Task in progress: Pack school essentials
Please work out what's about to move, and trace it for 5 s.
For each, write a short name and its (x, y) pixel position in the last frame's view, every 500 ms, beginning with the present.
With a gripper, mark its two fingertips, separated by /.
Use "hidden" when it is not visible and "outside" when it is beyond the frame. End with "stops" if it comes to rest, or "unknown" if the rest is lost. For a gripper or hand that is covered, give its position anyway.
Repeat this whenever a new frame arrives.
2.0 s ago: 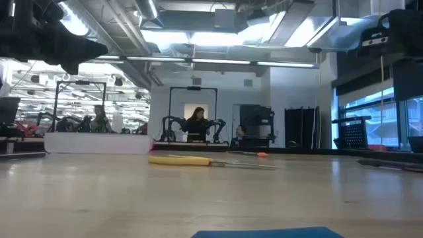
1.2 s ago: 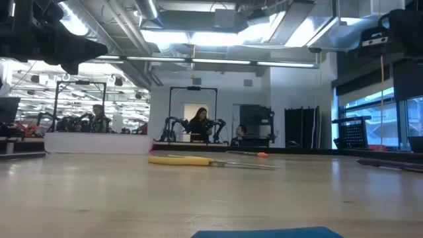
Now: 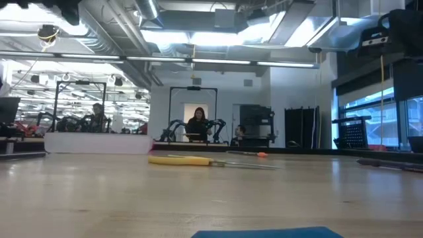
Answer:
robot's left gripper: outside outside (133, 5)/(133, 3) (132, 2)/(131, 2) (152, 41)/(151, 39) (157, 63)/(156, 59) (152, 120)/(147, 121) (166, 144)/(162, 147) (164, 153)/(161, 157) (168, 152)/(165, 156) (169, 161)/(165, 165)
robot's right gripper: (392, 15)/(390, 16) (349, 9)/(348, 9) (337, 13)/(337, 13) (336, 5)/(336, 6) (336, 6)/(335, 7) (336, 7)/(336, 8) (337, 6)/(336, 7) (338, 8)/(337, 9) (340, 11)/(339, 12) stops

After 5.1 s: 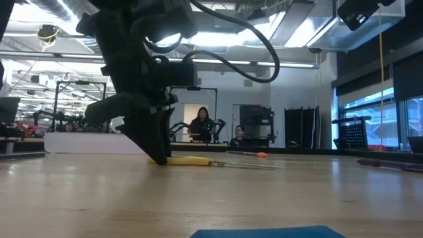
yellow-handled scissors: (206, 161) (198, 160) (198, 160) (192, 134) (168, 104) (127, 102) (106, 123) (105, 132) (110, 135) (118, 132) (117, 133)
translucent pencil case with pink lid: (99, 143) (99, 143) (99, 143) (99, 143) (99, 143) (99, 143) (99, 143) (104, 139) (112, 134) (118, 144) (118, 144)
robot's left gripper: (169, 161)/(165, 166) (164, 169)/(163, 171) (164, 169)/(164, 169) (168, 137)/(168, 138) (152, 98)/(152, 99) (115, 98)/(115, 98) (89, 124)/(90, 125) (91, 133)/(91, 133) (96, 138)/(96, 138) (105, 133)/(105, 133) (99, 133)/(99, 133)

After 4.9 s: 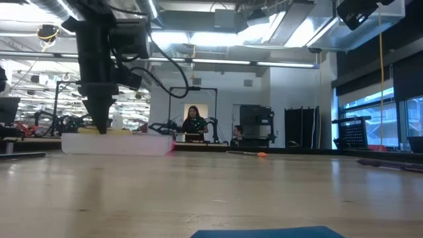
robot's left gripper: (104, 133)/(104, 133) (101, 133)/(101, 134) (102, 133)/(103, 134) (106, 133)/(107, 133) (113, 130)/(113, 131) (116, 121)/(117, 120) (99, 97)/(100, 96) (105, 95)/(105, 94) stops
robot's right gripper: (339, 10)/(338, 11) (339, 10)/(338, 11) (339, 10)/(338, 11) (339, 10)/(338, 11) (337, 7)/(336, 8) (331, 17)/(330, 17) (341, 40)/(341, 40) (326, 74)/(326, 74) (282, 74)/(284, 78) (270, 103)/(275, 106) (256, 137)/(262, 138)

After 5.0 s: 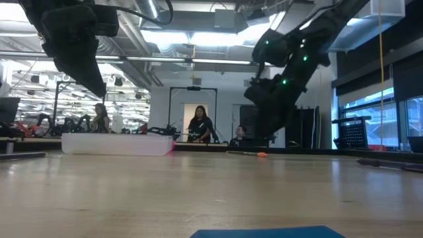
pencil with orange eraser cap: (247, 153) (247, 153) (247, 153) (247, 153) (247, 153) (241, 153) (238, 153) (225, 141) (197, 114) (169, 97) (148, 99)
robot's left gripper: (104, 96)/(105, 95) (105, 96)/(105, 95) (105, 96)/(106, 95) (105, 96)/(105, 95) (105, 96)/(105, 95) (104, 96)/(105, 95) (104, 96)/(105, 95) (94, 101)/(96, 100) (76, 105)/(79, 105) (62, 97)/(65, 96) (60, 85)/(62, 83)
robot's right gripper: (256, 137)/(262, 138) (256, 147)/(262, 146) (257, 147)/(263, 146) (259, 148)/(265, 148) (260, 157)/(265, 155) (261, 156)/(263, 156) (261, 157)/(263, 156) (247, 145)/(249, 145) (217, 115)/(218, 115) (195, 105)/(196, 106) (174, 114)/(175, 114)

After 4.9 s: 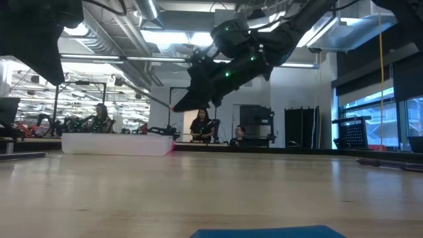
pencil with orange eraser cap: (150, 97) (139, 108) (137, 111) (136, 113) (137, 112) (139, 111) (139, 111) (138, 113) (137, 114) stops
robot's left gripper: (60, 85)/(62, 83) (60, 85)/(62, 83) (60, 85)/(62, 83) (60, 85)/(62, 83) (60, 85)/(62, 83) (60, 85)/(62, 83) (60, 85)/(62, 83) (60, 85)/(62, 83) (74, 80)/(77, 78) stops
robot's right gripper: (175, 110)/(176, 110) (166, 123)/(167, 123) (164, 129)/(165, 130) (166, 133)/(167, 133) (167, 134)/(168, 134) (169, 131)/(170, 131) (162, 114)/(163, 114) (165, 126)/(166, 127) (167, 130)/(168, 130) stops

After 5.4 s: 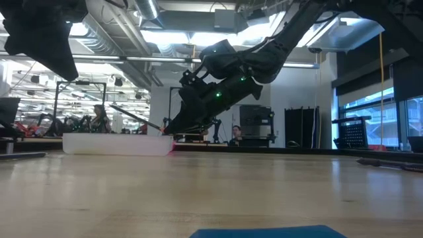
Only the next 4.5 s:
robot's left gripper: (74, 80)/(76, 79) (74, 80)/(76, 79) (74, 80)/(76, 79) (74, 80)/(76, 79) (70, 81)/(73, 80) (70, 81)/(73, 80) (61, 83)/(64, 80) (5, 93)/(12, 91) outside outside
robot's right gripper: (167, 131)/(168, 132) (166, 131)/(168, 132) (166, 132)/(168, 132) (166, 132)/(168, 132) (166, 131)/(167, 132) (166, 130)/(167, 131) (175, 99)/(176, 100) (186, 74)/(185, 75) (201, 58)/(198, 60) (215, 31)/(209, 36)

